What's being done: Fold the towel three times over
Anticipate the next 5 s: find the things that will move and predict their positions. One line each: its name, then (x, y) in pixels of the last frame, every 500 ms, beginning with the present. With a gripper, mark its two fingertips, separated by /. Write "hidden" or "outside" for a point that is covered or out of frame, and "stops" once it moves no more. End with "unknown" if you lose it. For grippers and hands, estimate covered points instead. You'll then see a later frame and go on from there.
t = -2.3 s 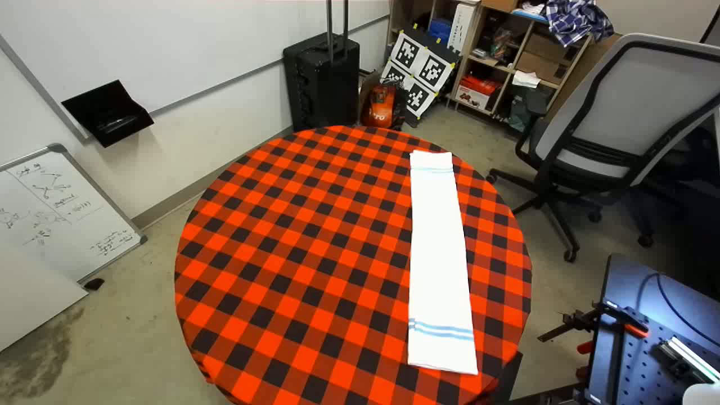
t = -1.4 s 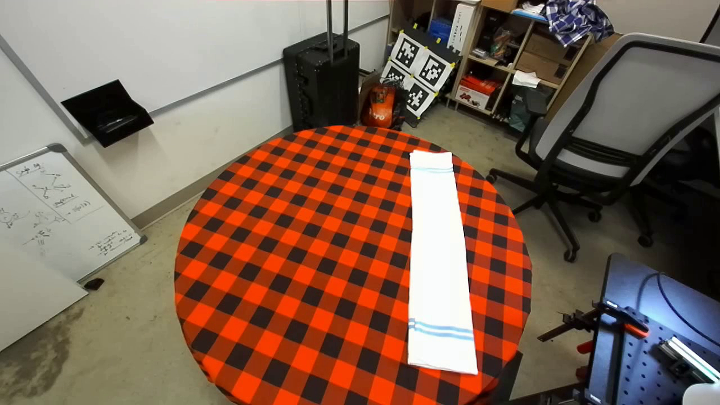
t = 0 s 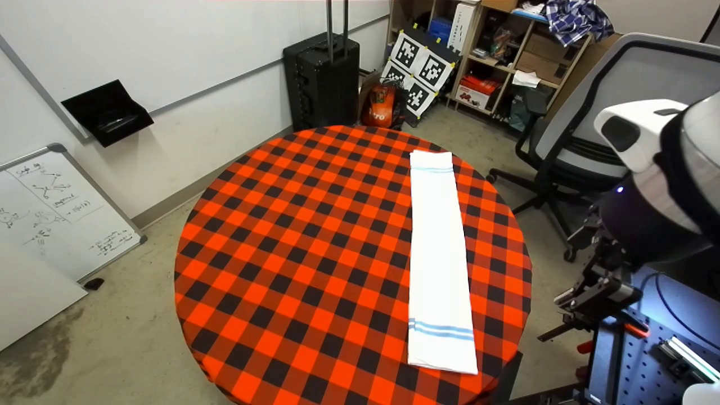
gripper: (575, 247)/(564, 302) (538, 258)/(520, 307) (515, 278)/(494, 325) (495, 290)/(473, 335) (474, 314)/(452, 356) (465, 337)/(446, 381) (462, 335)/(443, 376) (460, 330)/(440, 369) (463, 326)/(442, 363) (463, 331)/(441, 368) (463, 344)/(441, 381)

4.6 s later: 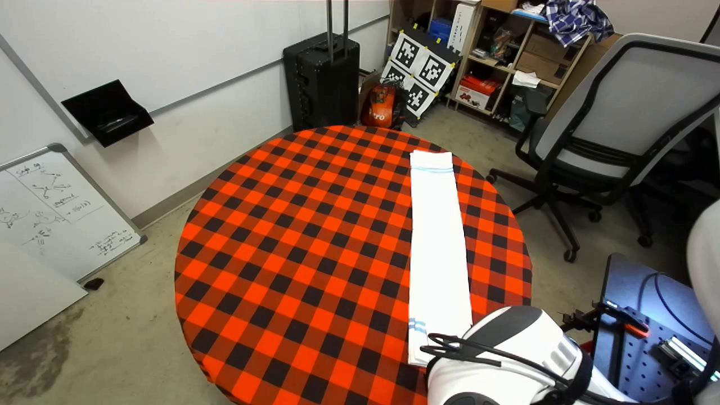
white towel with blue stripes: (439, 262) (439, 262) (439, 262) (439, 262) (438, 262) (436, 264) (431, 270) (430, 264) (435, 242) (441, 221) (449, 202)
gripper: (463, 337)/(440, 374) (463, 344)/(441, 381) (461, 349)/(446, 372) (464, 346)/(447, 373) (458, 356)/(454, 362) (447, 360)/(446, 363) (442, 366)/(440, 370) (453, 349)/(451, 352) (466, 273)/(463, 276) (477, 221)/(475, 224) (492, 181)/(489, 184)

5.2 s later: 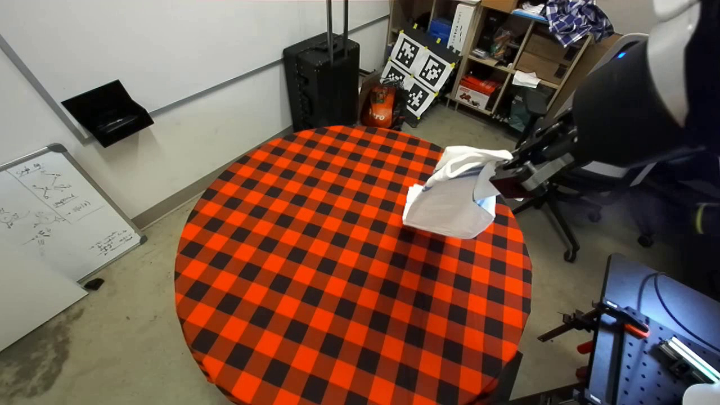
white towel with blue stripes: (454, 197) (465, 183) (473, 158) (472, 152) (461, 172) (456, 176) (457, 169) (452, 174) (444, 184) (438, 192) (434, 204)
gripper: (500, 169)/(497, 172) (523, 132)/(519, 135) (535, 84)/(532, 87) (541, 64)/(537, 66) (517, 94)/(513, 96) (508, 93)/(505, 95) (513, 59)/(509, 61) (496, 79)/(492, 82) (472, 92)/(469, 95) (459, 110)/(456, 112) (439, 134)/(437, 136)

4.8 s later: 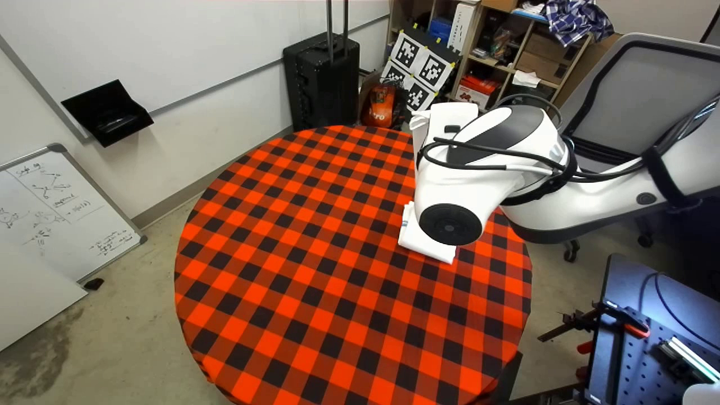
white towel with blue stripes: (435, 197) (432, 216) (431, 230) stops
gripper: (450, 116)/(448, 118) (425, 176)/(423, 178) (434, 235)/(432, 237) (452, 276)/(450, 278) (460, 265)/(458, 266) (459, 215)/(457, 216) (469, 248)/(467, 250) (467, 233)/(465, 234) (467, 198)/(465, 200) (469, 217)/(467, 219) (462, 232)/(460, 234)

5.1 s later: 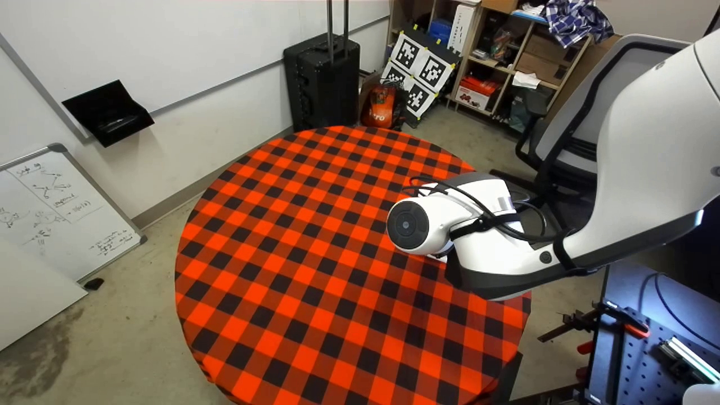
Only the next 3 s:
gripper: (461, 230)/(458, 234) (452, 219)/(434, 240) (459, 229)/(426, 255) (508, 234)/(475, 261) (592, 249)/(554, 275) (622, 249)/(582, 276) (622, 249)/(582, 276)

